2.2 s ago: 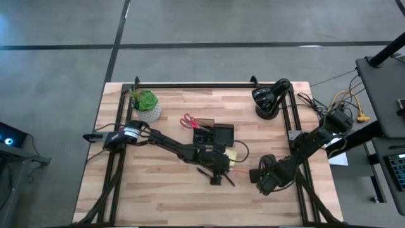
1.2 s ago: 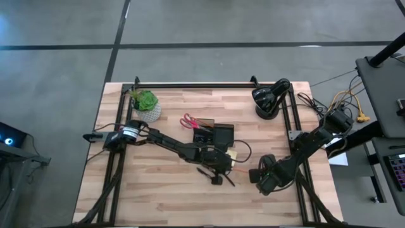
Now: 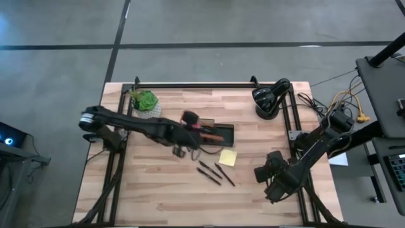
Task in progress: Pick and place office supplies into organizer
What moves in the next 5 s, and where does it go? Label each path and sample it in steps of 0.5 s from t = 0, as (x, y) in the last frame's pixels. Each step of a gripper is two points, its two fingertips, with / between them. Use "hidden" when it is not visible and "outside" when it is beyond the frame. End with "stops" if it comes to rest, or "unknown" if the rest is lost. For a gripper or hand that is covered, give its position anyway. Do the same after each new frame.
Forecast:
orange pencil: (211, 136) (208, 132) (204, 128) (202, 124) stops
robot's left gripper: (196, 133)/(196, 133) (178, 116)/(178, 117) (187, 120)/(187, 121) (191, 112)/(189, 116) (187, 135)/(188, 142) (191, 163)/(192, 170) (190, 176)/(190, 183) (191, 174)/(191, 180) (188, 175)/(188, 182) (186, 172)/(187, 179) (182, 167)/(183, 173)
robot's right gripper: (267, 167)/(273, 165) (265, 169)/(271, 167) (265, 169)/(270, 168) (265, 169)/(270, 168) (265, 168)/(269, 166) (246, 188)/(250, 186) (238, 197)/(241, 193) (236, 186)/(238, 184) (223, 176)/(228, 171) (221, 171)/(225, 165) (220, 171)/(223, 166)

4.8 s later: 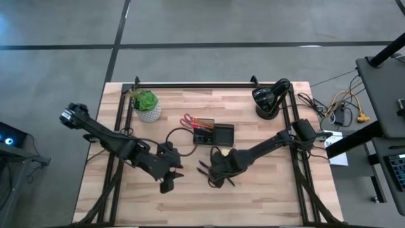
black pen: (225, 175) (225, 175) (225, 175) hidden hidden (214, 159) (214, 159) (215, 157) (213, 156) hidden hidden
robot's left gripper: (184, 169)/(184, 175) (181, 167)/(182, 173) (182, 165)/(182, 172) (182, 165)/(182, 171) (181, 163)/(182, 170) (182, 159)/(183, 165) (179, 156)/(181, 162) (179, 155)/(180, 161) (178, 155)/(180, 161) (177, 155)/(178, 161) (176, 152)/(178, 158)
robot's right gripper: (219, 172)/(223, 167) (218, 172)/(222, 167) (221, 169)/(223, 166) (222, 169)/(222, 168) (209, 156)/(209, 156) (210, 147)/(211, 147) (210, 158)/(215, 153) (212, 153)/(214, 151) (208, 154)/(209, 154) (199, 143)/(199, 142) (195, 114)/(195, 114)

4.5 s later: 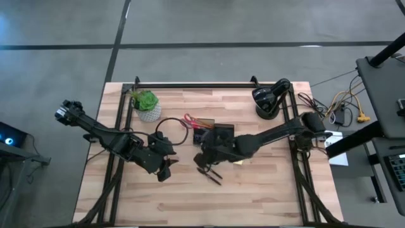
black pen: hidden hidden (204, 116) (206, 116) (206, 123) stops
robot's left gripper: (177, 155)/(178, 161) (176, 152)/(178, 158) (175, 140)/(177, 146) (175, 132)/(177, 138) (175, 132)/(177, 138) (177, 132)/(180, 138) (177, 133)/(180, 139) (179, 138)/(181, 143) stops
robot's right gripper: (199, 143)/(199, 142) (195, 114)/(195, 114) (200, 109)/(200, 109) (204, 113)/(205, 112) (201, 119)/(202, 118) (205, 136)/(206, 134) (214, 169)/(215, 166) (209, 173)/(211, 167) (205, 168)/(207, 163) (206, 177)/(207, 172) (208, 171)/(209, 169)

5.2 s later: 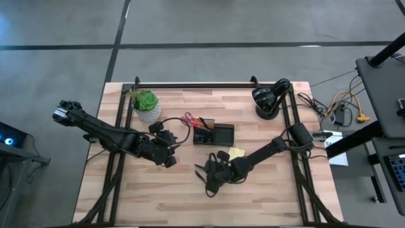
black pen: (207, 171) hidden hidden hidden (197, 112) stops
robot's left gripper: (178, 139)/(181, 144) (178, 139)/(181, 144) (177, 137)/(179, 143) (176, 134)/(179, 139) (178, 134)/(180, 139) (171, 107)/(174, 111) (178, 99)/(180, 103) (182, 99)/(183, 102) (185, 104)/(185, 107) (188, 105)/(187, 108) (188, 108)/(188, 109)
robot's right gripper: (209, 170)/(209, 169) (204, 167)/(205, 166) (201, 142)/(202, 142) (201, 120)/(201, 119) (199, 116)/(199, 116) stops

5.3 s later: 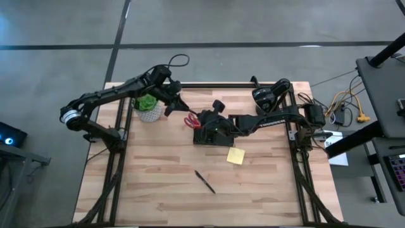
black pen: (198, 114) (197, 111) (199, 115) (201, 118) (202, 122) (202, 125) stops
robot's left gripper: (188, 108)/(188, 109) (188, 106)/(188, 107) (188, 110)/(188, 112) (192, 118)/(192, 119) (199, 119)/(198, 120) (205, 116)/(204, 120) (206, 118)/(203, 126) (201, 121)/(200, 129) (189, 160)/(187, 168) (188, 162)/(186, 170) (184, 175)/(181, 184)
robot's right gripper: (197, 115)/(198, 113) (211, 123)/(215, 118) (234, 120)/(240, 117) (235, 123)/(241, 119) (237, 126)/(242, 122) (241, 126)/(245, 123) (243, 124)/(248, 122) (230, 142)/(233, 138) (218, 172)/(220, 168) (212, 187)/(214, 181) (207, 191)/(210, 186)

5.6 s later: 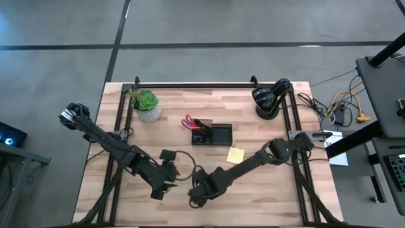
black pen: hidden hidden hidden (192, 170) (194, 143) (196, 118) (195, 112) (201, 115) (201, 118) (202, 123) (202, 125)
robot's left gripper: (180, 177)/(178, 186) (173, 170)/(170, 180) (168, 166)/(165, 176) (166, 167)/(164, 176) (165, 157)/(164, 166) (172, 141)/(172, 150) (175, 128)/(177, 137) (176, 120)/(179, 128) (180, 122)/(183, 130) (180, 122)/(182, 130) (179, 119)/(181, 127)
robot's right gripper: (204, 188)/(208, 184) (203, 180)/(206, 177) (203, 177)/(203, 177) (190, 171)/(190, 171) (197, 141)/(198, 140) (193, 117)/(193, 117) (195, 111)/(195, 110) (200, 113)/(201, 113) (199, 116)/(199, 116) (199, 127)/(203, 123) (206, 128)/(210, 124)

